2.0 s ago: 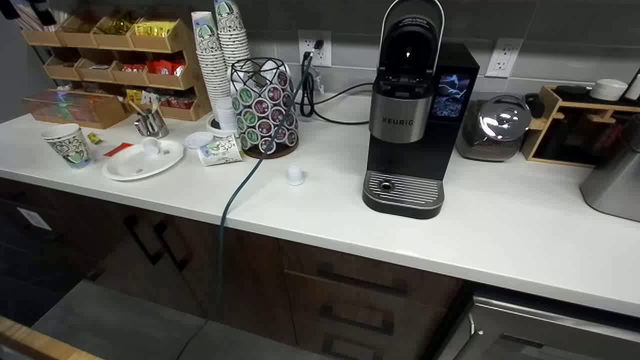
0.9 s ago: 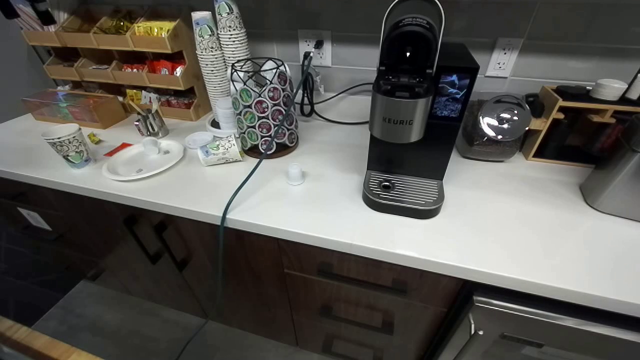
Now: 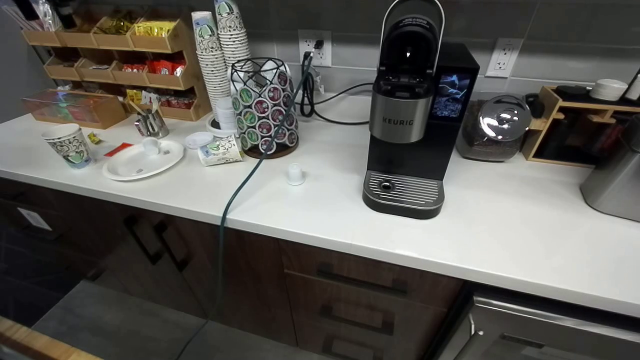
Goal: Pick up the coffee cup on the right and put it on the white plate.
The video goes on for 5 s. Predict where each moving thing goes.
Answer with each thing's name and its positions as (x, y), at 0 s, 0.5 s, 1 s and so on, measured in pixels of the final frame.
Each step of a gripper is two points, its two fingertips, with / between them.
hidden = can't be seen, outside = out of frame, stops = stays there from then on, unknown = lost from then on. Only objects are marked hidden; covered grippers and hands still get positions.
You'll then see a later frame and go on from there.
gripper: (71, 28)/(36, 21) (138, 82)/(104, 74) (142, 91)/(109, 83) (185, 138)/(153, 127) (205, 165)/(176, 153) (206, 163)/(177, 151) (220, 155)/(193, 142) (226, 151)/(201, 137) (241, 149)/(217, 136) stops

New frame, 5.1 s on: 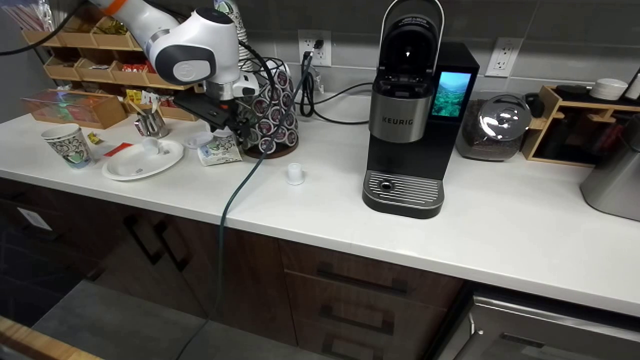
gripper: (239, 145)/(215, 133) (239, 145)/(215, 133) (239, 145)/(215, 133) (239, 145)/(215, 133) (239, 145)/(215, 133) (237, 144)/(213, 132) (239, 148)/(214, 138) (229, 148)/(210, 141) (226, 153)/(212, 149) (230, 166)/(203, 158) (222, 168)/(201, 160)

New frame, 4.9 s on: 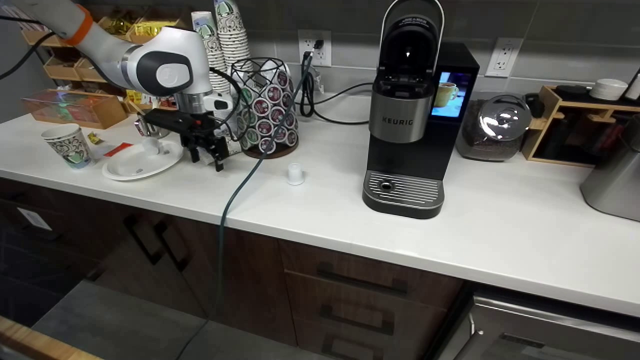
gripper: (220, 171)/(197, 163) (240, 162)/(221, 154) (224, 168)/(206, 161) (188, 160)/(165, 150) (201, 148)/(176, 138) (196, 140)/(172, 130) (200, 150)/(179, 140) (205, 149)/(191, 136) (198, 154)/(187, 142) (212, 154)/(199, 144) (213, 156)/(203, 151)

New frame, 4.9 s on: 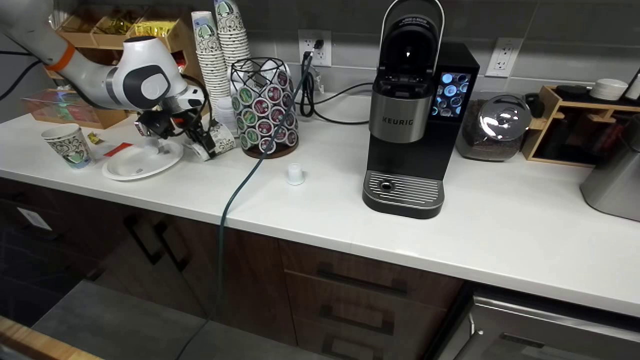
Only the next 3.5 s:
patterned paper coffee cup: (213, 143) (202, 139) (181, 133) (155, 125) (134, 115) (120, 107) (120, 123) (129, 152)
gripper: (213, 157)/(203, 150) (208, 151)/(198, 146) (181, 143)/(165, 139) (163, 137)/(144, 134) (142, 123)/(120, 122) (125, 121)/(103, 122) (132, 116)/(103, 118) (142, 111)/(105, 112)

